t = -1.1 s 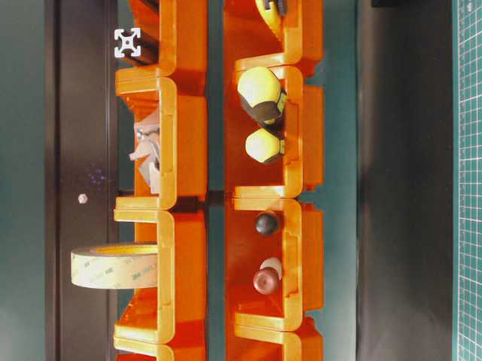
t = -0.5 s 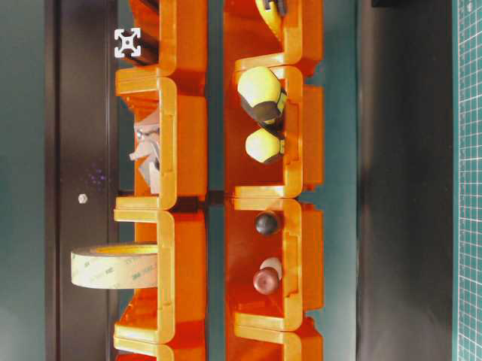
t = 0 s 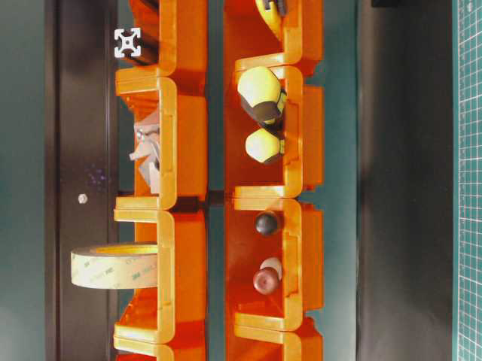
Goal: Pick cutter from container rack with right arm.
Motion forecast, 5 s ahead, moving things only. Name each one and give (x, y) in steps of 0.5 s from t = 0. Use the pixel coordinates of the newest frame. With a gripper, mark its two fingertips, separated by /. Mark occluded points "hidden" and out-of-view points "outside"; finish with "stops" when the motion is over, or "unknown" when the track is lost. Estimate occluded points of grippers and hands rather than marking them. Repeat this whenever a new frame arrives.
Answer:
yellow utility cutter: (274, 17) (274, 17) (274, 17) (274, 17) (274, 17) (274, 17) (272, 18) (259, 16) (239, 9) (142, 8) (104, 34)

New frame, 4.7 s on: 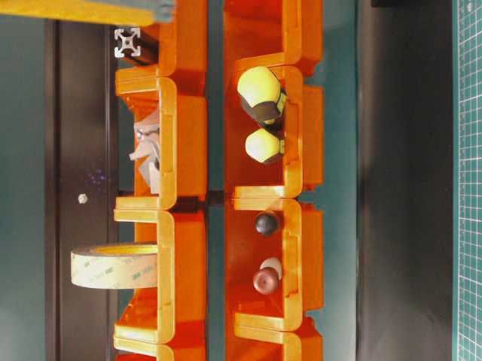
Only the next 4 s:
yellow utility cutter: (75, 5) (126, 58) (310, 151) (435, 212) hidden hidden hidden hidden hidden
black robot gripper: outside outside (355, 196)/(416, 171) (407, 223)/(460, 203) outside outside outside outside (418, 121)/(480, 80)

